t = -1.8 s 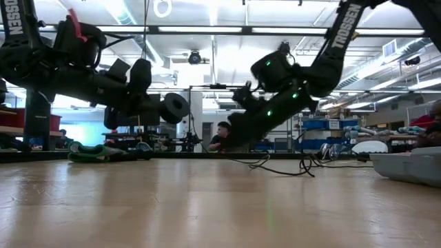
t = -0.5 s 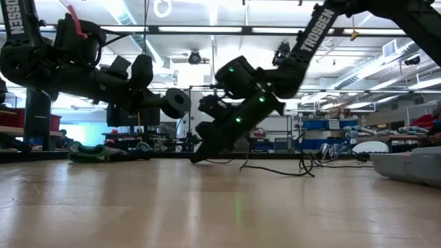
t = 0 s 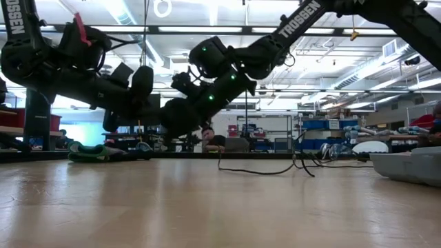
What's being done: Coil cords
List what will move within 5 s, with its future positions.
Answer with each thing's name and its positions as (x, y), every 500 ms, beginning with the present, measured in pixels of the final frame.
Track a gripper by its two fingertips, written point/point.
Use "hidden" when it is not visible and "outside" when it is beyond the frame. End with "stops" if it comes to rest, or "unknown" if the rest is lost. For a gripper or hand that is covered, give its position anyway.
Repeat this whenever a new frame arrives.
black spool: (174, 114) (164, 132) (169, 132) (174, 117) (175, 110) (175, 110) (175, 109) (176, 106) (176, 106) (176, 111) (176, 121)
thin black cord: (270, 173) (269, 173) (267, 165) (270, 163) (271, 165) (270, 163) (270, 162) (269, 162) (269, 163) (271, 165) (274, 163)
robot's left gripper: (162, 113)/(162, 113) (154, 127)/(154, 127) (157, 132)/(157, 132) (166, 111)/(166, 111) (163, 109)/(163, 109) (163, 110)/(163, 110) (164, 109)/(164, 109) (164, 106)/(164, 106) (165, 104)/(165, 104) (163, 110)/(163, 110) (163, 125)/(163, 125)
robot's right gripper: (164, 139)/(164, 139) (164, 133)/(164, 133) (175, 115)/(175, 115) (201, 134)/(201, 133) (218, 161)/(219, 161) (232, 121)/(232, 122) (210, 146)/(213, 146) (215, 151)/(218, 149) (218, 156)/(218, 156) (174, 155)/(174, 155) (171, 119)/(171, 119)

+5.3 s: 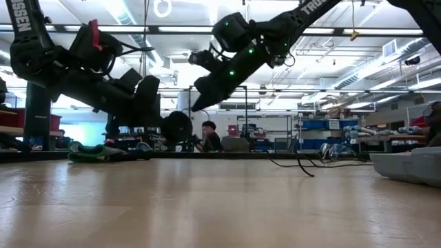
black spool: (176, 127) (179, 116) (176, 106) (180, 103) (182, 103) (182, 103) (181, 104) (184, 111) (188, 121) (188, 136) (187, 141)
robot's left gripper: (164, 124)/(164, 124) (170, 109)/(170, 109) (162, 105)/(162, 105) (168, 99)/(168, 99) (171, 100)/(171, 100) (171, 100)/(171, 100) (169, 101)/(169, 101) (174, 95)/(174, 95) (180, 114)/(180, 114) (178, 129)/(178, 129) (176, 134)/(176, 134)
robot's right gripper: (192, 110)/(192, 110) (208, 141)/(209, 141) (246, 136)/(246, 136) (226, 122)/(227, 123) (205, 139)/(208, 142) (199, 145)/(201, 146) (186, 142)/(186, 142) (176, 134)/(176, 134) (173, 124)/(173, 124) (178, 115)/(178, 115) (199, 126)/(199, 126)

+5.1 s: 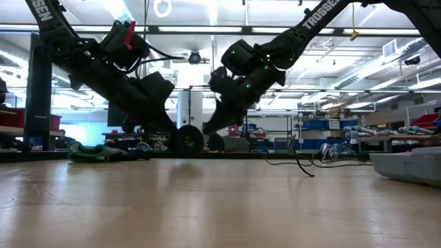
black spool: (187, 141) (200, 116) (167, 120) (171, 117) stops
thin black cord: (280, 163) (281, 163) (291, 150) (287, 158) (284, 161) stops
robot's left gripper: (177, 134)/(177, 134) (190, 113)/(190, 113) (157, 116)/(157, 116) (159, 113)/(159, 113) (163, 113)/(163, 113) stops
robot's right gripper: (204, 132)/(204, 132) (217, 152)/(218, 152) (234, 142)/(234, 143) (249, 127)/(250, 128) (229, 140)/(232, 141) (232, 142)/(236, 141) (233, 150)/(238, 149) (228, 149)/(233, 149) (229, 152)/(232, 152) (223, 148)/(226, 149) (230, 152)/(234, 152)

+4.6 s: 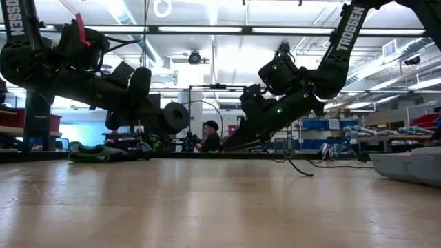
black spool: (174, 118) (174, 118) (174, 118) (174, 118) (174, 117) (174, 116) (175, 115) (181, 110) (194, 100) (198, 97) (192, 108)
robot's left gripper: (163, 113)/(163, 113) (163, 113)/(163, 113) (163, 113)/(163, 113) (163, 113)/(163, 113) (163, 113)/(163, 113) (162, 113)/(162, 113) (162, 112)/(162, 112) (167, 104)/(167, 104) (185, 95)/(185, 95) (187, 92)/(187, 92) (182, 101)/(182, 101)
robot's right gripper: (223, 147)/(225, 149) (229, 149)/(233, 149) (219, 122)/(223, 123) (210, 103)/(214, 106) (212, 118)/(215, 120) (219, 135)/(220, 136) (226, 145)/(226, 145) (222, 145)/(222, 145) (205, 135)/(205, 135) (207, 139)/(207, 139) (192, 162)/(192, 162)

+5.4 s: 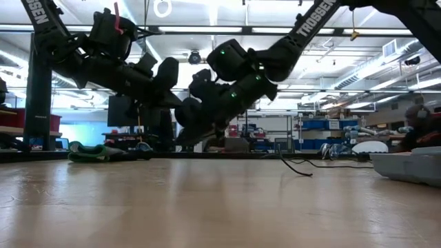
black spool: (189, 113) (188, 121) (187, 128) (189, 126) (187, 118) (173, 103) (172, 100) (172, 102) stops
thin black cord: (276, 155) (277, 155) (278, 157) (279, 160) (282, 162) (284, 162) stops
robot's left gripper: (181, 105)/(181, 105) (182, 110)/(182, 110) (179, 118)/(179, 118) (184, 115)/(184, 115) (183, 111)/(183, 111) (164, 98)/(164, 98) stops
robot's right gripper: (177, 143)/(177, 143) (176, 130)/(176, 130) (187, 137)/(187, 137) (211, 159)/(211, 159) (217, 165)/(217, 165) (248, 159)/(248, 159) (260, 163)/(260, 163) (279, 150)/(281, 151) (229, 90)/(232, 92) (219, 113)/(221, 113) (229, 109)/(229, 109)

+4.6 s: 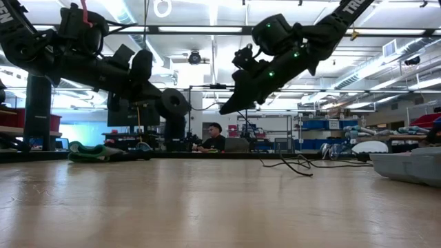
black spool: (173, 104) (172, 104) (175, 96) (179, 104) (181, 121) (187, 110) (183, 107) (173, 109) (173, 109) (176, 103) (177, 102)
thin black cord: (285, 162) (285, 162) (282, 160) (276, 163) (276, 165) (278, 165) stops
robot's left gripper: (163, 95)/(163, 95) (163, 96)/(163, 96) (166, 87)/(166, 87) (171, 95)/(171, 95) (172, 113)/(172, 113) (179, 105)/(179, 105) (170, 101)/(170, 101) (162, 103)/(162, 103) (162, 103)/(162, 103) (165, 98)/(165, 98) (166, 96)/(166, 96)
robot's right gripper: (220, 113)/(221, 113) (231, 112)/(231, 112) (221, 143)/(221, 143) (166, 130)/(166, 130) (177, 108)/(177, 108) (209, 130)/(209, 130) (225, 161)/(225, 161) (232, 133)/(232, 134) (222, 124)/(224, 125) (223, 136)/(225, 137) (221, 132)/(223, 132)

